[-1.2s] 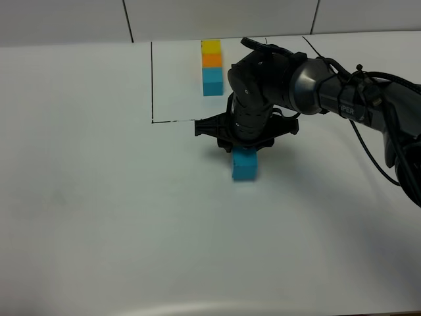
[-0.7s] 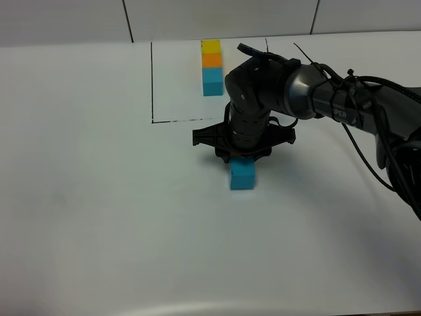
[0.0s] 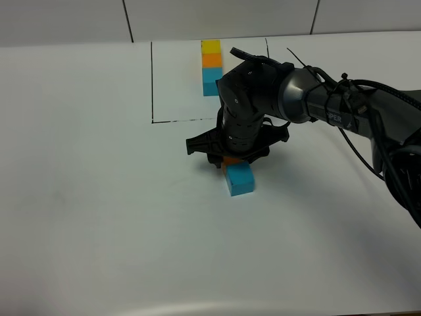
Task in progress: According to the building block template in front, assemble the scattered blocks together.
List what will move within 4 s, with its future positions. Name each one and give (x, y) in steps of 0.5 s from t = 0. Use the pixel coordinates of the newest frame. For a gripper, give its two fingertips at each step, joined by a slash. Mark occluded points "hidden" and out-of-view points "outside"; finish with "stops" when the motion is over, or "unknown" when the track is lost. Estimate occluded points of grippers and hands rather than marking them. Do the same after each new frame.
black gripper: (219, 152)/(245, 147) (210, 150)/(268, 143) (264, 65)/(337, 57) outside outside outside outside outside outside

